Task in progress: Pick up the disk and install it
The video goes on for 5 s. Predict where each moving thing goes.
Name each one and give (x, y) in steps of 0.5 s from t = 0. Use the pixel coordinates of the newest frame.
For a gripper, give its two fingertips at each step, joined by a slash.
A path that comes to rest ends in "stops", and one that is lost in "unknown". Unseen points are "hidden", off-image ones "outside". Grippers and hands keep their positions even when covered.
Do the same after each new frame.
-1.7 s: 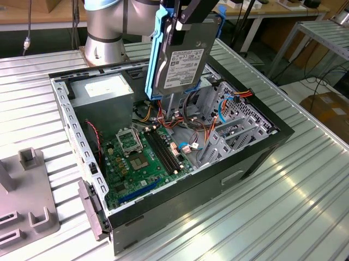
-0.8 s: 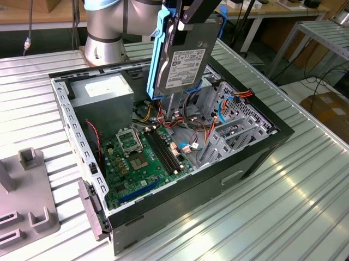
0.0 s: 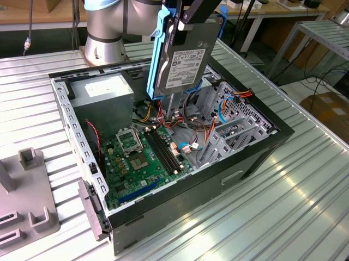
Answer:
hard disk in blue caddy: (184, 53) (187, 56) (189, 58) (191, 61) (193, 63) (198, 67) (205, 70) (212, 74) (218, 76) (224, 76) (230, 75)
gripper: (171, 34)/(179, 44) (178, 41)/(187, 51) (180, 43)/(189, 54) (180, 43)/(189, 54) (180, 43)/(189, 54) (183, 47)/(193, 57) (193, 52)/(203, 63) (201, 55)/(211, 66) (205, 56)/(215, 66) (212, 55)/(222, 66) (219, 55)/(229, 65)

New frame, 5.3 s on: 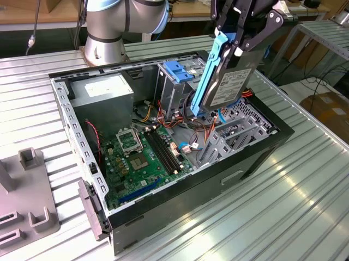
hard disk in blue caddy: (233, 75) (233, 76) (233, 76) (235, 76) (239, 77) (245, 79) (251, 82) (258, 84) stops
gripper: (221, 55)/(231, 65) (221, 56)/(231, 66) (221, 56)/(231, 66) (221, 56)/(231, 66) (227, 56)/(237, 66) (233, 58)/(243, 68) (240, 63)/(251, 73) (247, 65)/(258, 74) stops

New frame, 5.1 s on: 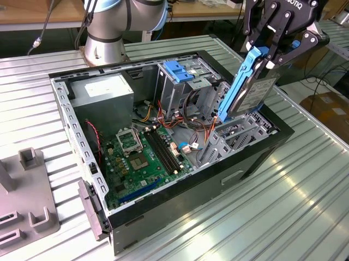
hard disk in blue caddy: (260, 85) (259, 87) (259, 89) (258, 91) (257, 93) (256, 96) (255, 100) (254, 102) (252, 104) (251, 107) (250, 110)
gripper: (250, 65)/(260, 75) (250, 67)/(260, 77) (248, 70)/(259, 80) (247, 72)/(257, 82) (247, 74)/(257, 84) (246, 78)/(256, 88) (246, 81)/(256, 91) (245, 84)/(255, 93) (244, 86)/(254, 96) (243, 89)/(253, 98) (242, 92)/(251, 102)

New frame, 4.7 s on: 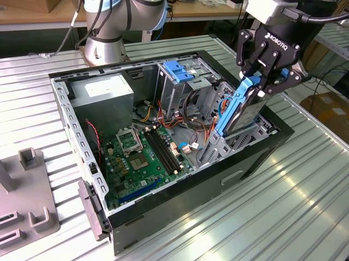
hard disk in blue caddy: (251, 108) (249, 111) (248, 114) (246, 116) (246, 116) (246, 117) (245, 118) (244, 120) (242, 121) (241, 123) (240, 124)
gripper: (243, 91)/(252, 100) (242, 94)/(251, 103) (240, 98)/(249, 107) (239, 99)/(248, 109) (239, 100)/(248, 109) (239, 100)/(248, 109) (238, 101)/(247, 111) (237, 103)/(246, 112) (236, 105)/(245, 114) (235, 107)/(243, 116) (234, 109)/(242, 118)

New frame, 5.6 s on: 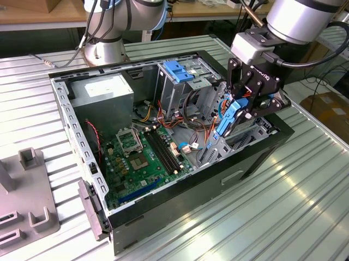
hard disk in blue caddy: (239, 126) (229, 141) (227, 144) stops
gripper: (233, 110)/(242, 119) (233, 109)/(242, 119) (232, 108)/(243, 120) (234, 111)/(242, 120) (240, 114)/(243, 117) (243, 116)/(243, 116) (243, 116)/(243, 116) (243, 116)/(244, 116) (245, 115)/(245, 115) (252, 112)/(252, 112) (254, 106)/(254, 107)

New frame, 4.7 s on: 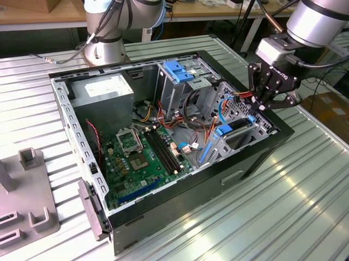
gripper: (255, 111)/(255, 111) (254, 106)/(254, 106) (254, 106)/(254, 106) (255, 104)/(255, 104) (252, 98)/(252, 98) (250, 95)/(250, 95) (250, 94)/(250, 94) (251, 93)/(251, 93) (252, 91)/(252, 91) (251, 90)/(254, 91) (251, 89)/(257, 91)

